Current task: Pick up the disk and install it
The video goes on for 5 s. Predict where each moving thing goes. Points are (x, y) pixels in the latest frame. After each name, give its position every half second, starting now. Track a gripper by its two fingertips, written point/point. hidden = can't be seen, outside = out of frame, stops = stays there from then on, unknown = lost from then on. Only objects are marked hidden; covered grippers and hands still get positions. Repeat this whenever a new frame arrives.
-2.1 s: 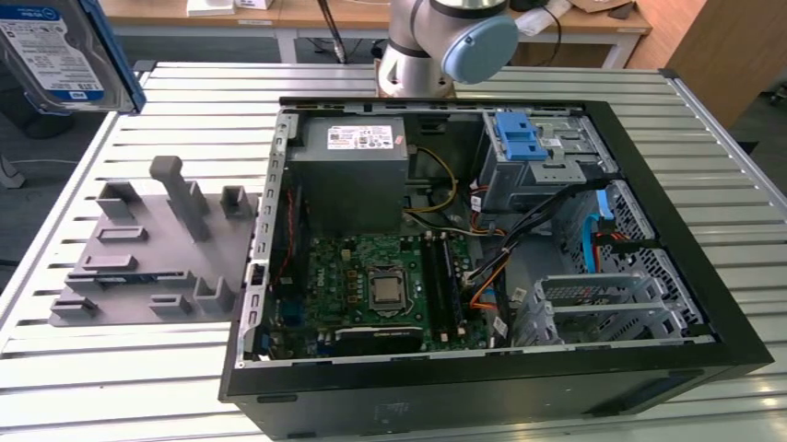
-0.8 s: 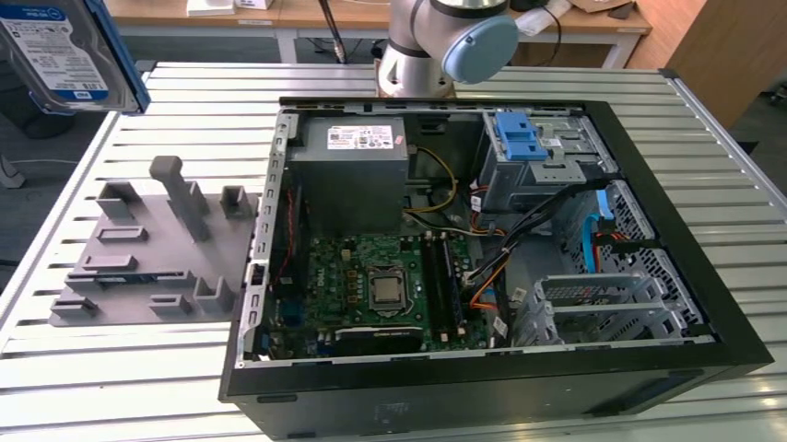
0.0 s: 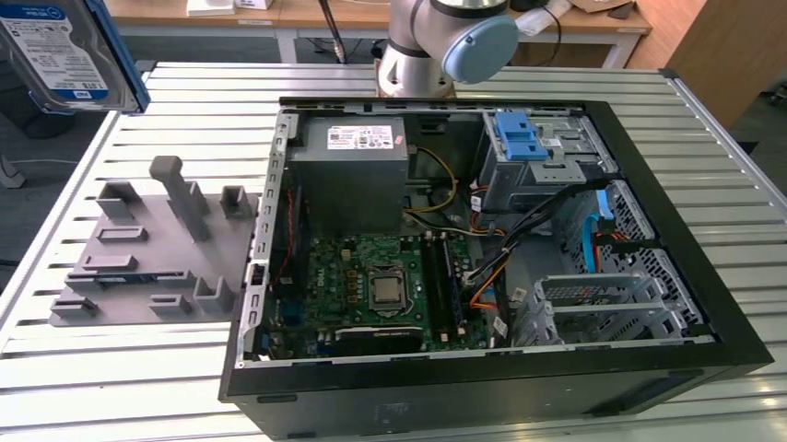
hard disk in blue caddy: (64, 47) (64, 47) (64, 47) (66, 47) (68, 47) (71, 47) (76, 47) (81, 47) (86, 47) (90, 47) (93, 47)
gripper: outside outside outside outside outside outside outside/(2, 9) outside/(8, 9) outside/(14, 9) outside/(18, 10) outside/(22, 10)

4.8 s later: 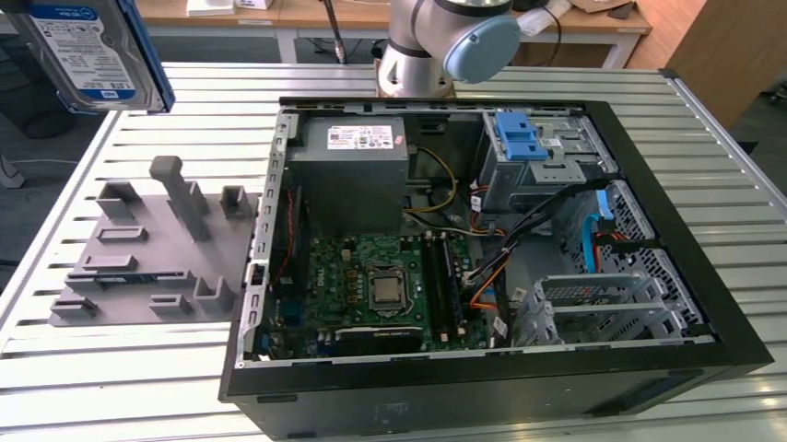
hard disk in blue caddy: (92, 47) (95, 47) (99, 47) (103, 47) (106, 47) (110, 47) (113, 47) stops
gripper: outside/(21, 10) outside/(24, 10) outside/(28, 10) outside/(33, 10) outside/(37, 10) outside/(41, 10) stops

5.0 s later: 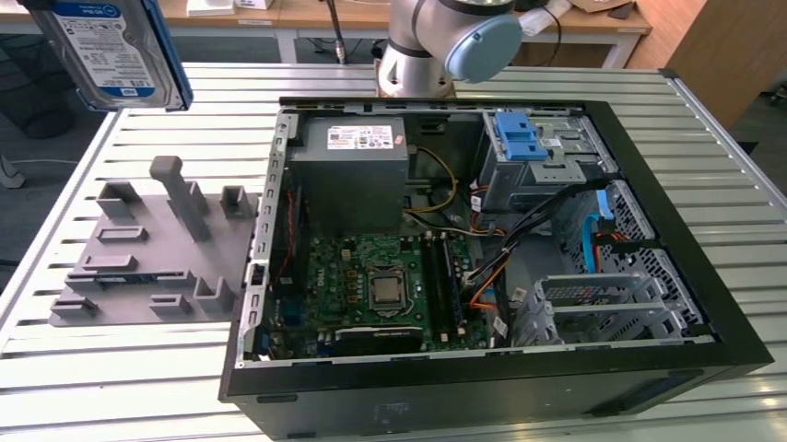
hard disk in blue caddy: (116, 44) (123, 44) (129, 44) (133, 44) (136, 44) (138, 44) (141, 44) (144, 44) (149, 44) (153, 44) (159, 44)
gripper: outside/(44, 7) outside/(51, 7) outside/(60, 8) outside/(64, 8) outside/(67, 8) outside/(71, 8) outside/(74, 8) outside/(77, 8) outside/(82, 8) outside/(88, 8) outside/(93, 8)

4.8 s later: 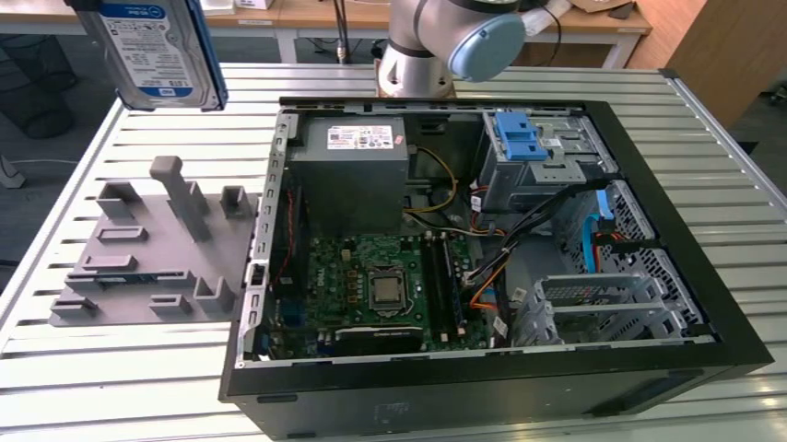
hard disk in blue caddy: (156, 44) (162, 44) (168, 44) (173, 44) (186, 44) (200, 44) (201, 44) (203, 44) stops
gripper: outside/(91, 8) outside/(96, 8) outside/(103, 9) outside/(108, 9) outside/(135, 9) outside/(139, 9) outside/(141, 10) outside/(144, 10) outside/(146, 10) outside/(147, 10) outside/(152, 10)

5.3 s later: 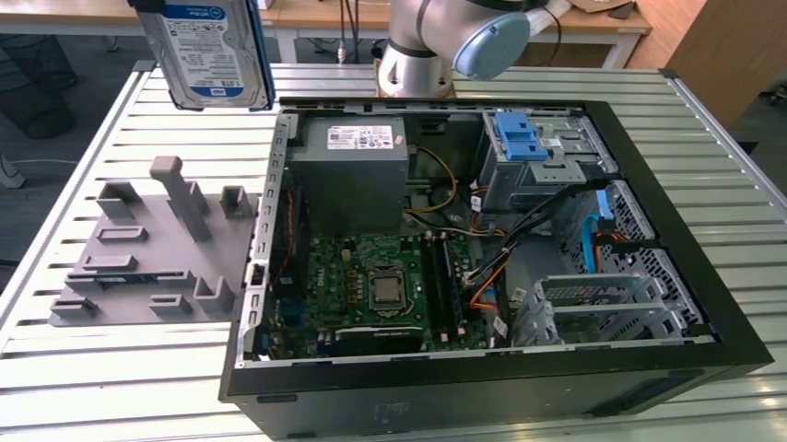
hard disk in blue caddy: (211, 44) (214, 44) (216, 44) (218, 44) (219, 44) (221, 44) (222, 44) stops
gripper: outside/(153, 10) outside/(155, 10) outside/(157, 10) outside/(159, 10) outside/(160, 10) outside/(162, 10) outside/(164, 10) outside/(166, 10) stops

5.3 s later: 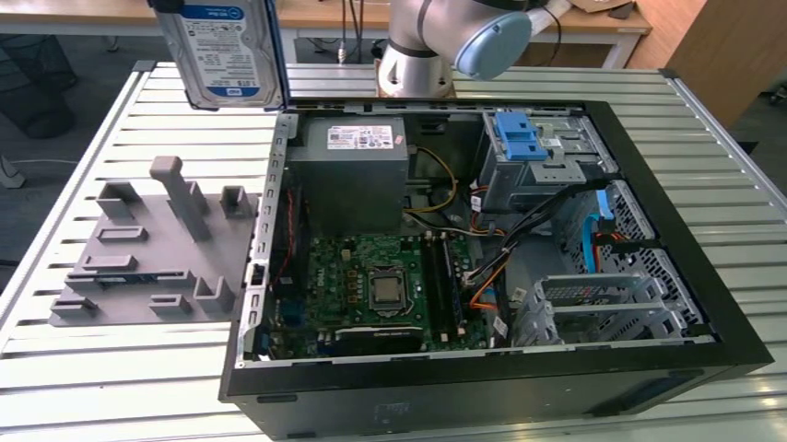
gripper: outside/(172, 10) outside/(174, 10) outside/(176, 10) outside/(178, 10) outside/(179, 10) outside/(181, 10) outside/(183, 10) outside/(185, 11) stops

